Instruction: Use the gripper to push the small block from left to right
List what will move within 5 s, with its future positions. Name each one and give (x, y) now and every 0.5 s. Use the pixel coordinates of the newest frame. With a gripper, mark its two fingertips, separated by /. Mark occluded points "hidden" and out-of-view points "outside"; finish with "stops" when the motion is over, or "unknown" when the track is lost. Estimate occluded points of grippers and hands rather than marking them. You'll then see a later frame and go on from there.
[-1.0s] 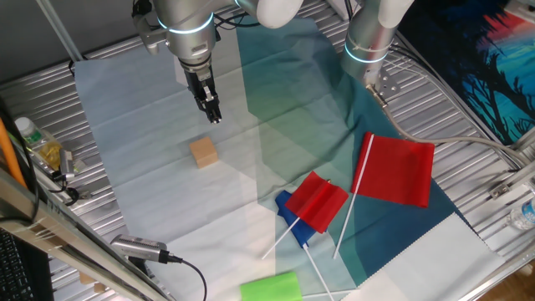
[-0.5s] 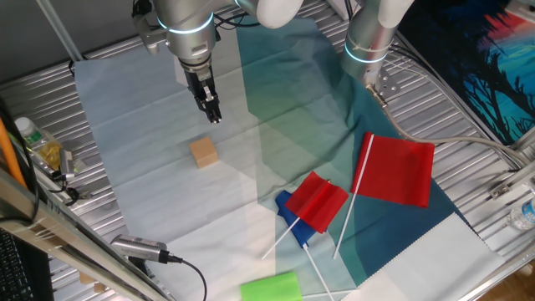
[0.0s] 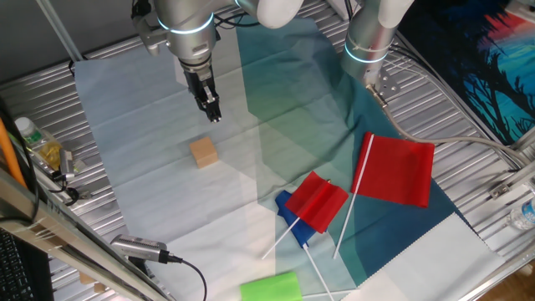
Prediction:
gripper: (214, 123)/(198, 99) (212, 119)/(201, 108) (207, 114)/(206, 113) (206, 113)/(206, 113) (205, 113)/(205, 113) (200, 111)/(200, 111) (190, 114)/(190, 114) (191, 125)/(191, 125) (195, 132)/(195, 132) (197, 137)/(197, 137) (199, 140)/(199, 140)

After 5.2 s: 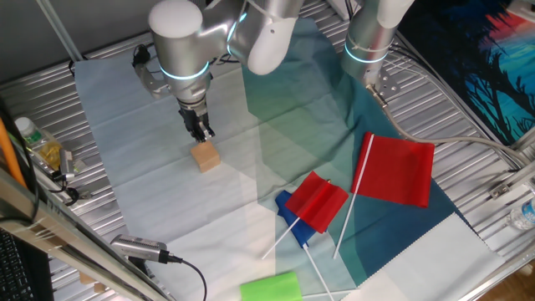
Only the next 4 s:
small wooden block: (206, 156) (211, 165) (215, 172) stops
gripper: (200, 144)/(200, 144) (204, 151)/(204, 151) (210, 161)/(210, 161) (212, 162)/(212, 162) (212, 162)/(212, 162) (208, 159)/(208, 159) (198, 136)/(198, 136) (199, 112)/(199, 112) (199, 107)/(199, 107)

